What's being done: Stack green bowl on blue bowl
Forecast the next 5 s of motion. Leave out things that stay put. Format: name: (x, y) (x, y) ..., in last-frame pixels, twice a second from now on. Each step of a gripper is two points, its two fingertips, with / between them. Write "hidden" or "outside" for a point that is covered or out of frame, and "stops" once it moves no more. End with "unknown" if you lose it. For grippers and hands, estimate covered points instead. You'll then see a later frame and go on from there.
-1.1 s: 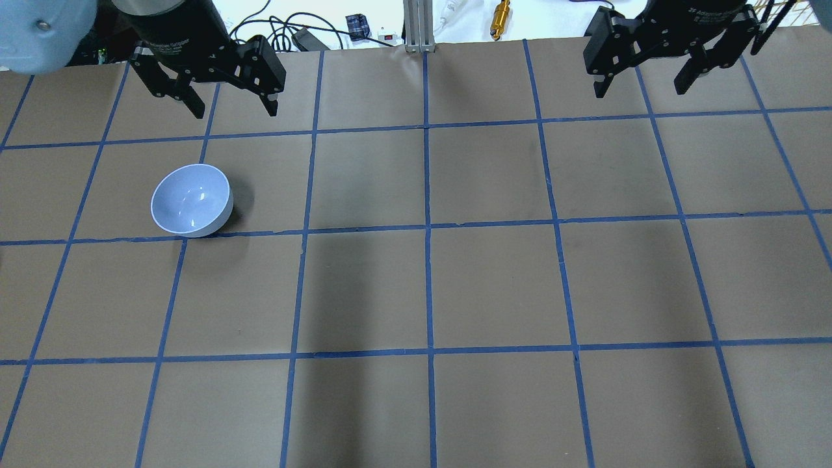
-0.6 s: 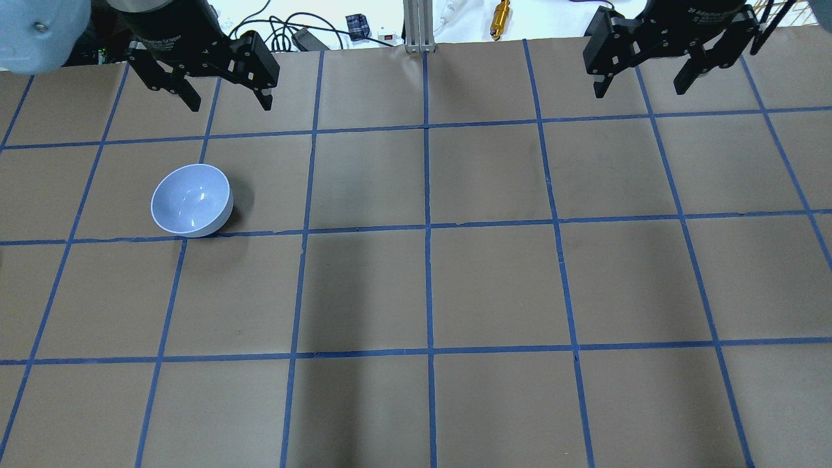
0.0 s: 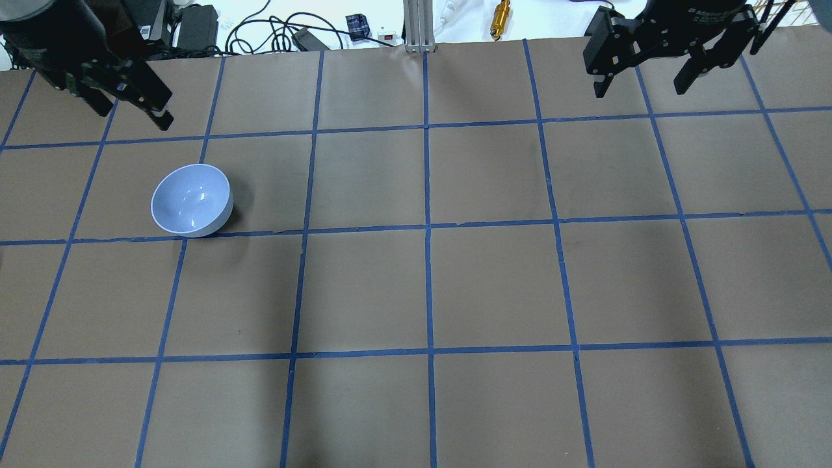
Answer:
green bowl: hidden hidden hidden hidden hidden hidden hidden hidden hidden (64, 143) (167, 157)
robot's left gripper: (114, 111)/(171, 124) (4, 138)/(36, 164) outside outside outside outside outside outside outside (79, 178)/(78, 180) (158, 195)/(158, 196)

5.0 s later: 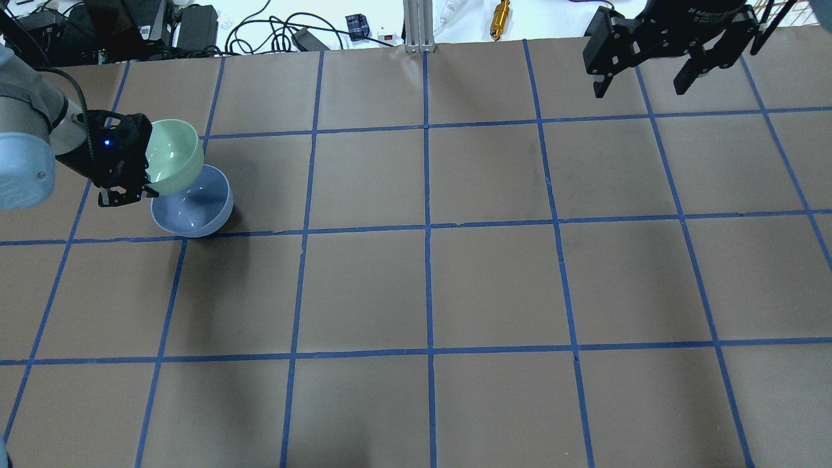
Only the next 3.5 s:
green bowl: (166, 156) (176, 172) (185, 188) (189, 196) stops
robot's left gripper: (156, 194)/(156, 195) (176, 211)/(175, 213) (172, 199)/(169, 221) (135, 151)/(137, 194) (127, 142)/(155, 178) (177, 156)/(233, 174) (203, 154)/(268, 158) (205, 145)/(271, 148)

